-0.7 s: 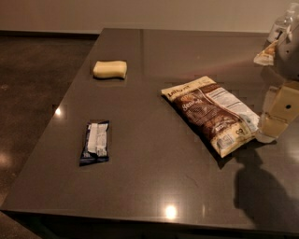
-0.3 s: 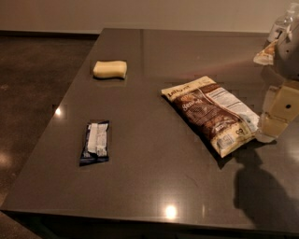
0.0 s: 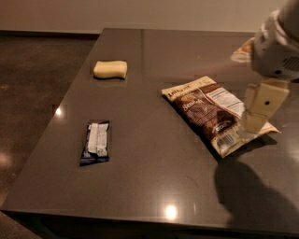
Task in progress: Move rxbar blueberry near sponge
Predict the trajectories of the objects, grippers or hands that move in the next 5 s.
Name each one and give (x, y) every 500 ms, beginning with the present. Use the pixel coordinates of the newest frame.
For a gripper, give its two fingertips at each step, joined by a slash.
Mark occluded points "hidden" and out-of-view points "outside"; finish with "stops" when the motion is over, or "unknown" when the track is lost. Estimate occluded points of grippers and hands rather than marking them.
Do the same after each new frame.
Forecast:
robot gripper: (245, 134)/(233, 59) (213, 132)/(192, 61) (187, 133)/(160, 65) (167, 136)/(136, 73) (155, 141)/(121, 84) (142, 146)/(105, 95) (135, 150)/(96, 104) (132, 153)/(90, 110) (129, 155)/(85, 114) (125, 157)/(81, 119) (114, 156)/(81, 126)

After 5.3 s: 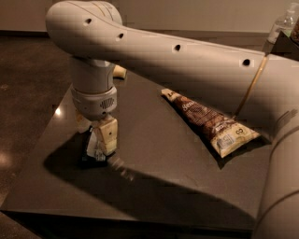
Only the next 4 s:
blue rxbar snack bar: (96, 145) (95, 145) (101, 130) (112, 102) (119, 83) (122, 77) (124, 78) (124, 80) (124, 83)
robot gripper: (107, 153)/(82, 131) (102, 149)/(86, 135) (106, 135)/(93, 121) (117, 107)/(111, 95) (124, 89)/(121, 78) (125, 84)/(123, 74) (126, 85)/(124, 75) (125, 87)/(124, 77) (125, 89)/(124, 79)

